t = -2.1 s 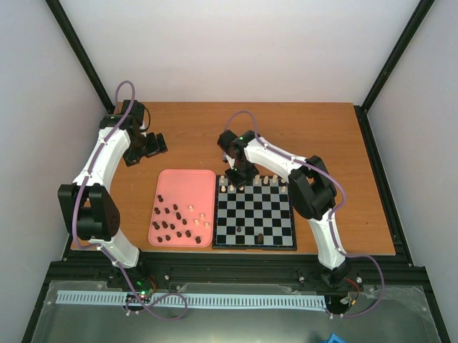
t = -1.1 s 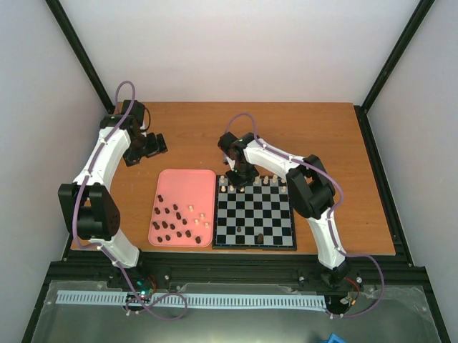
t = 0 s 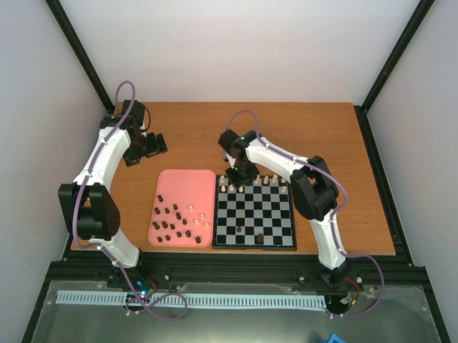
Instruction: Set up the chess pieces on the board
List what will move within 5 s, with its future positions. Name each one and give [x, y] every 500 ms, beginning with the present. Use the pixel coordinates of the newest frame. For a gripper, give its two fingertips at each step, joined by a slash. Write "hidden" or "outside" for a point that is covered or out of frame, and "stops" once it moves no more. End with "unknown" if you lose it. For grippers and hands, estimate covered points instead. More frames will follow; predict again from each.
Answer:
white pawn: [190, 208] [190, 208] hidden hidden hidden hidden hidden hidden hidden [249, 189] [249, 189]
robot's right gripper: [236, 188]/[244, 184] [210, 189]/[219, 184] [187, 213]/[195, 206] [188, 210]/[196, 203] [189, 209]/[195, 204] [191, 207]/[193, 206] [210, 186]/[212, 185] [249, 188]/[251, 187] stops

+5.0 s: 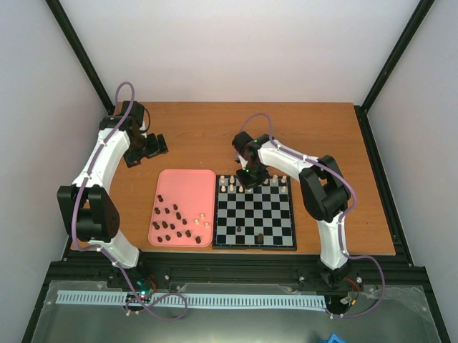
white pawn: [202, 216] [202, 216] [202, 216] [202, 216] [202, 216] hidden hidden hidden hidden hidden [258, 189]
robot's right gripper: [248, 188]/[251, 187] [246, 189]/[253, 186] [225, 185]/[235, 181] [194, 213]/[203, 205] [198, 216]/[205, 210] [201, 218]/[205, 214] [204, 212]/[205, 211] [244, 187]/[246, 186] [256, 189]/[258, 188] stops

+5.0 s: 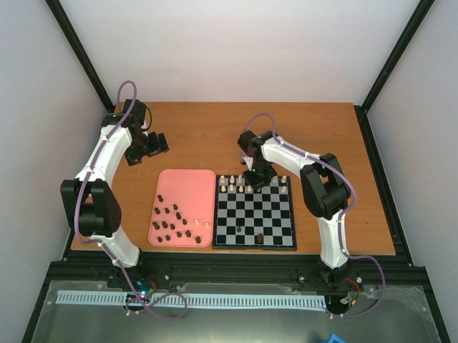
robot's right gripper: [258, 189]/[259, 188] [256, 189]/[260, 187] [255, 188]/[261, 185] [236, 180]/[245, 176] [193, 212]/[201, 205] [191, 221]/[197, 215] [194, 223]/[198, 220] [196, 223]/[198, 221] [208, 196]/[210, 194] [256, 191]/[258, 190] [266, 188]/[268, 187]

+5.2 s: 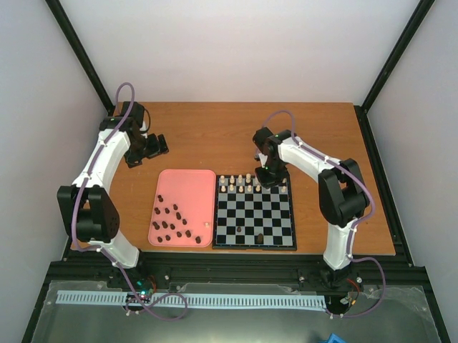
robot's right gripper: [267, 187]/[270, 187] [266, 187]/[268, 186] [265, 188]/[267, 187] [262, 188]/[271, 186] [231, 187]/[241, 182] [199, 221]/[207, 215] [202, 226]/[210, 220] [204, 227]/[209, 223] [207, 226]/[209, 225] [227, 188]/[229, 187] [269, 187]/[271, 186]

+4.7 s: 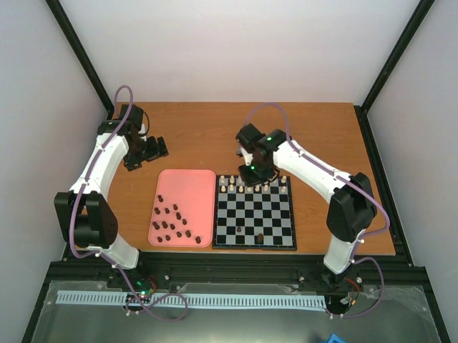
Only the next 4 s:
robot's left gripper: [142, 165]/[166, 155] [142, 164]/[166, 153] [142, 162]/[166, 152] [142, 162]/[166, 152] [142, 163]/[166, 152] [141, 163]/[166, 152] [141, 162]/[166, 152] [141, 158]/[166, 148] [138, 136]/[163, 125]
robot's right gripper: [248, 184]/[250, 183] [270, 188]/[273, 187] [272, 187]/[275, 187] [274, 189]/[277, 188] [274, 189]/[278, 188] [273, 190]/[278, 189] [272, 187]/[280, 186] [260, 175]/[286, 171] [255, 143]/[282, 140]

